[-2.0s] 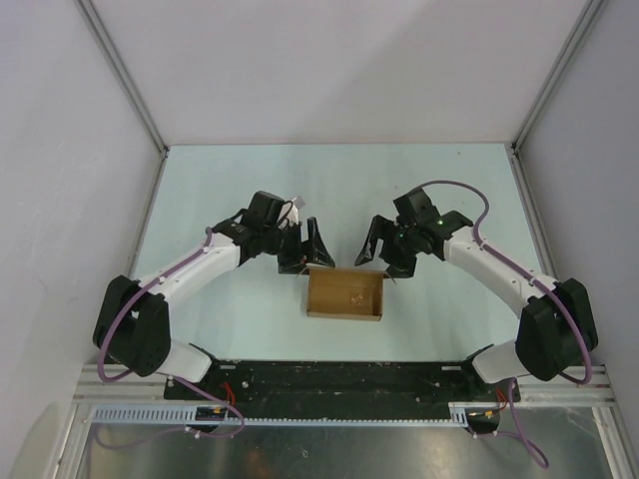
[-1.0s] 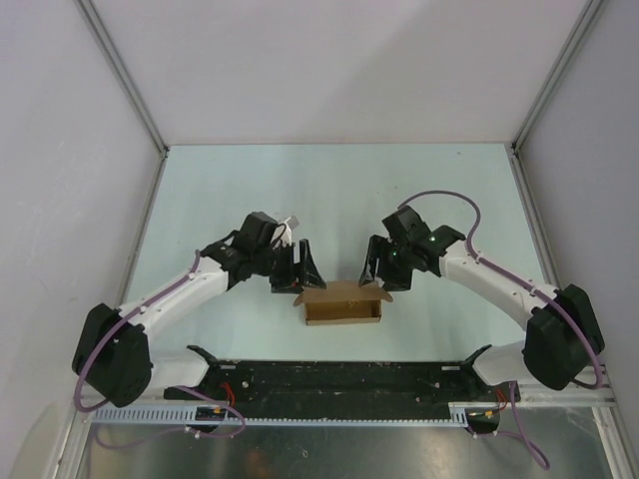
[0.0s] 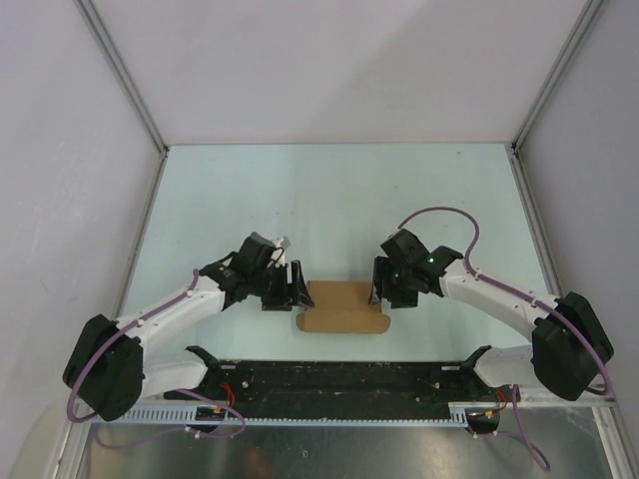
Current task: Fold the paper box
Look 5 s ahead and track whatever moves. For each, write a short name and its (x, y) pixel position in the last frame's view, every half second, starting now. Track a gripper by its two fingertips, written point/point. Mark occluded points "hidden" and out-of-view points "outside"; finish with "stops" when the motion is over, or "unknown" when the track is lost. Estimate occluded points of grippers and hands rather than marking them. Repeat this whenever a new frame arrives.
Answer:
robot's left gripper: (292, 308)/(313, 305) (289, 311)/(309, 309) (289, 308)/(308, 305) (288, 306)/(307, 304) (286, 292)/(307, 291) (294, 302)/(316, 305) (292, 300)/(316, 303) (296, 298)/(320, 300) (301, 306)/(324, 307) (305, 312)/(328, 312) (305, 312)/(328, 313)
robot's right gripper: (371, 302)/(391, 305) (371, 302)/(392, 304) (370, 300)/(390, 302) (371, 299)/(391, 300) (377, 298)/(397, 299) (372, 316)/(397, 317) (364, 324)/(384, 325) (362, 323)/(381, 324) stops

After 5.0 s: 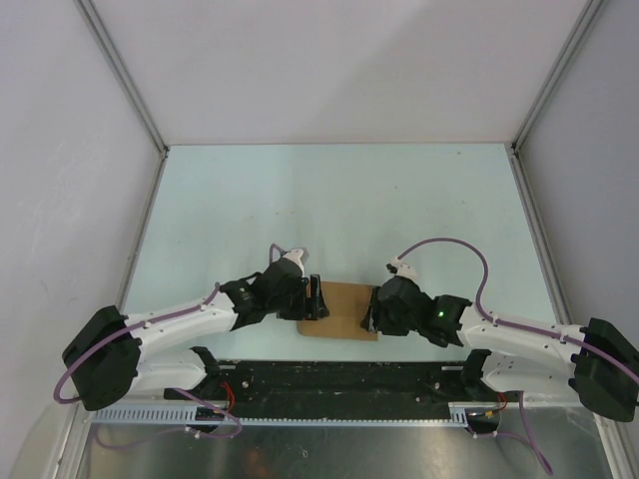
robot's left gripper: (305, 312)/(328, 313) (304, 313)/(327, 313) (304, 313)/(326, 314) (304, 314)/(326, 314) (306, 312)/(328, 313) (306, 312)/(328, 313) (304, 311)/(326, 311) (296, 313)/(319, 313) (295, 320)/(318, 321) (299, 325)/(322, 326) (299, 322)/(323, 320)
robot's right gripper: (362, 324)/(378, 326) (363, 325)/(377, 326) (364, 324)/(377, 326) (364, 324)/(376, 326) (366, 318)/(387, 321) (379, 311)/(402, 315) (375, 297)/(399, 301) (366, 297)/(388, 301) stops

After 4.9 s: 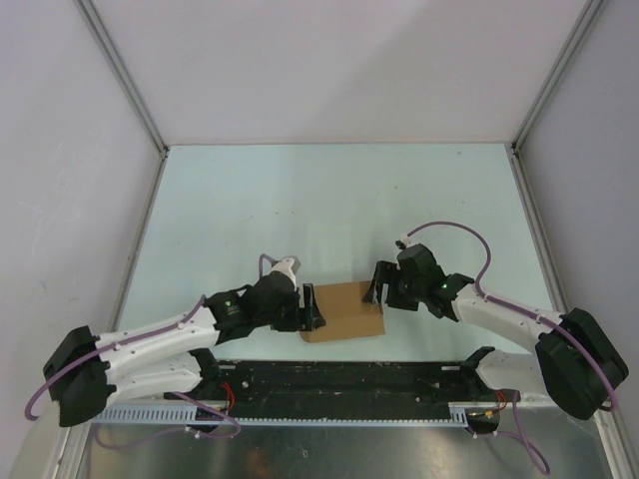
robot's right gripper: (365, 299)/(388, 303) (363, 297)/(386, 300) (364, 295)/(378, 297) (365, 296)/(376, 298) (365, 296)/(376, 298) (365, 296)/(376, 298) (365, 297)/(376, 298) (365, 297)/(376, 298) (366, 296)/(376, 298) (365, 296)/(377, 298) (376, 290)/(392, 292)

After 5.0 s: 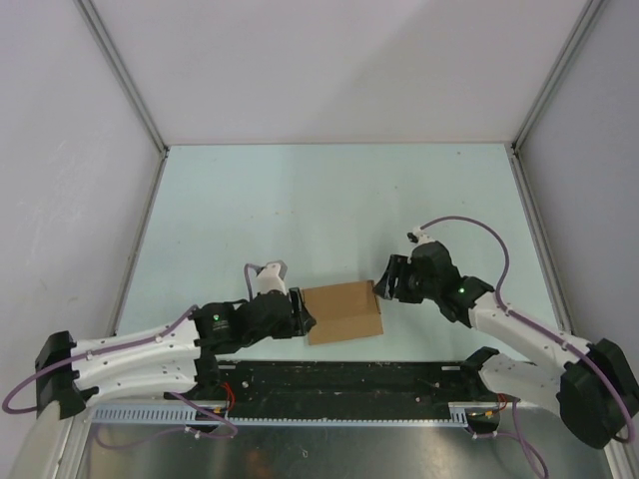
robot's left gripper: (296, 321)/(314, 319) (318, 234)/(333, 237) (327, 255)/(337, 258) (312, 289)/(321, 292) (317, 299)/(326, 302) (319, 305)/(328, 308) (319, 306)/(327, 309) (320, 308)/(328, 310) (318, 315)/(327, 317) (327, 330)/(336, 331) (329, 342)/(336, 344)
robot's right gripper: (374, 290)/(390, 292) (391, 307)/(396, 308) (384, 330)/(384, 330) (376, 329)/(376, 329) (372, 329)/(372, 329) (369, 327)/(369, 327) (366, 317)/(366, 317) (370, 299)/(370, 299) (387, 311)/(389, 311) (387, 331)/(388, 330) (382, 340)/(382, 340)

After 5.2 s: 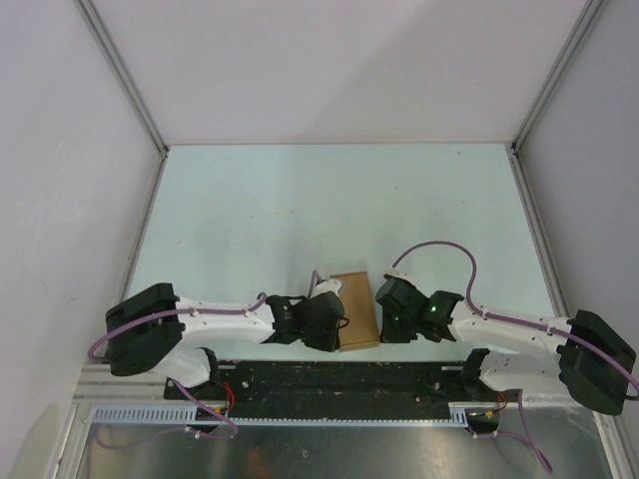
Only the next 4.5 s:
robot's left gripper: (330, 344)/(338, 346) (332, 344)/(340, 346) (312, 322)/(320, 322) (316, 285)/(323, 285) (318, 291)/(325, 291) (322, 295)/(328, 295) (326, 290)/(333, 290) (312, 265)/(325, 265) (264, 268)/(294, 266) (246, 270)/(277, 266)
robot's right gripper: (381, 340)/(381, 340) (381, 339)/(381, 339) (395, 307)/(396, 307) (373, 279)/(374, 279) (364, 279)/(365, 279) (363, 280)/(364, 280) (370, 280)/(370, 280) (386, 265)/(392, 267) (417, 245)/(442, 253) (440, 254)/(469, 269)

